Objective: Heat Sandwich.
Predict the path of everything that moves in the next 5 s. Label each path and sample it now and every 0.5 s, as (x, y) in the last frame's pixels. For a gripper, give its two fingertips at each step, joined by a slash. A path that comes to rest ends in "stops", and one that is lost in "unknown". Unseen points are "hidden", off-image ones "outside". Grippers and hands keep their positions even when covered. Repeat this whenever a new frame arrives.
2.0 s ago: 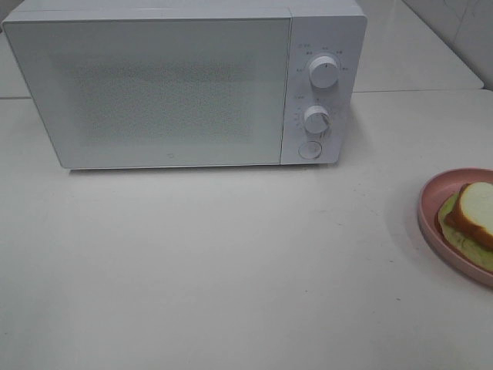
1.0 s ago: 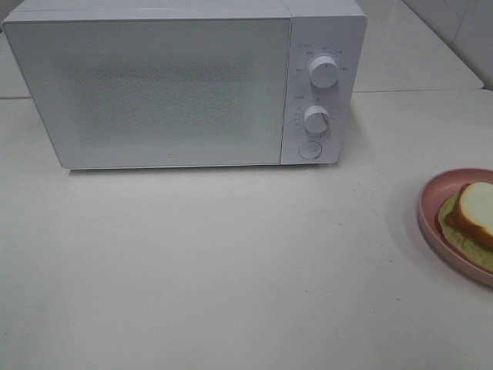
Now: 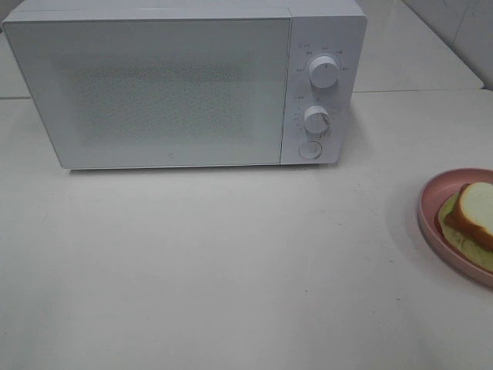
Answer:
black robot gripper: outside outside outside outside outside (399, 121)/(400, 126) (362, 156)/(364, 160) (334, 170)/(334, 175) (316, 153)/(317, 158) (311, 148)/(312, 153) (309, 148)/(310, 153)

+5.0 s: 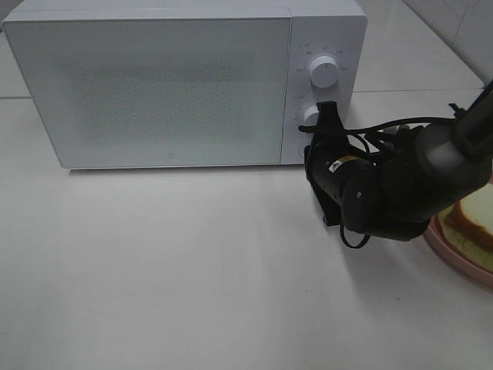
white microwave door: (158, 93) (158, 93) (158, 93) (158, 93) (158, 93) (158, 93) (134, 123) (106, 156) (91, 170) stops

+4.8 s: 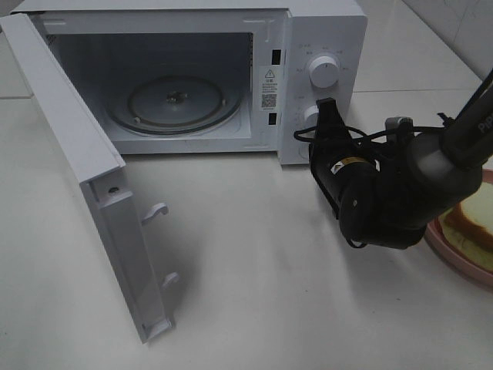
black robot gripper: (312, 147)/(313, 152) (320, 156)/(321, 160) (319, 136)/(322, 141) (306, 132)/(324, 128) (294, 127)/(327, 115) (328, 150)/(372, 139) (374, 180)/(427, 172) (410, 206)/(469, 201) (401, 220)/(458, 216) (393, 234)/(446, 230) (400, 243)/(437, 238)

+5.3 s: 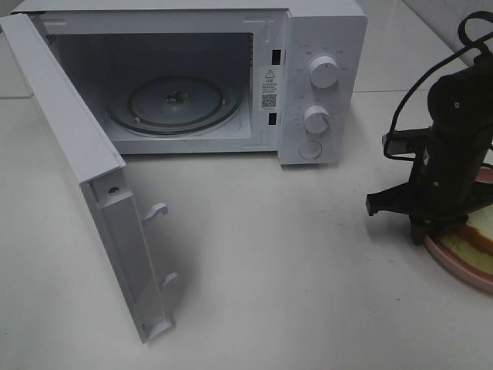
white microwave door: (90, 170) (90, 170) (90, 170) (90, 170) (90, 170) (90, 170) (90, 170) (90, 170) (90, 170) (77, 176) (77, 176)
pink plate with sandwich: (489, 230) (491, 230) (491, 230) (491, 229) (472, 232) (437, 232) (402, 233) (334, 240) (277, 249) (234, 213) (219, 184)
black robot gripper: (418, 244)/(434, 237) (428, 244)/(440, 235) (451, 244)/(461, 234) (462, 245)/(473, 235) (456, 256)/(466, 245) (441, 267)/(448, 255) (426, 279)/(431, 264) (381, 305)/(387, 287) (341, 312)/(342, 294) (289, 261)/(291, 247) (261, 224)/(263, 211)

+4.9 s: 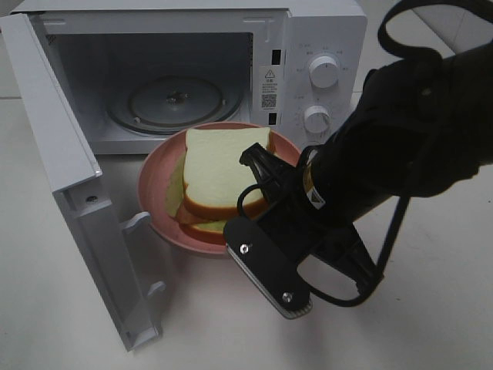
pink plate with sandwich: (223, 188) (205, 167) (185, 135) (169, 115) (163, 103) (169, 100) (176, 96) (177, 93) (177, 90) (178, 93) (179, 96)
black robot gripper: (266, 229)/(268, 216) (243, 202)/(245, 190) (219, 162)/(221, 151) (200, 142)/(202, 131) (191, 131)/(193, 120) (195, 127)/(197, 116) (199, 123)/(201, 112) (198, 119)/(201, 108) (199, 117)/(201, 105) (203, 124)/(205, 107) (206, 130)/(209, 109)

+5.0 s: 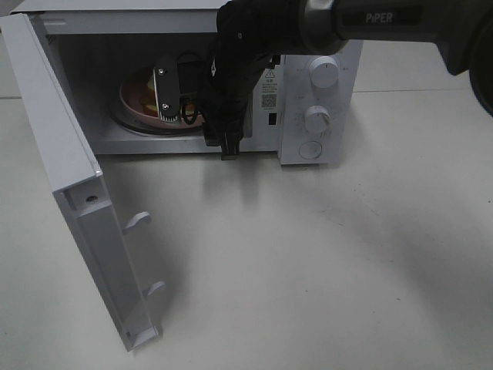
black robot gripper: (206, 130)/(209, 109) (221, 141)/(228, 118) (235, 153)/(248, 128) (273, 172)/(301, 147) (359, 128)/(394, 112) outside outside outside outside outside outside

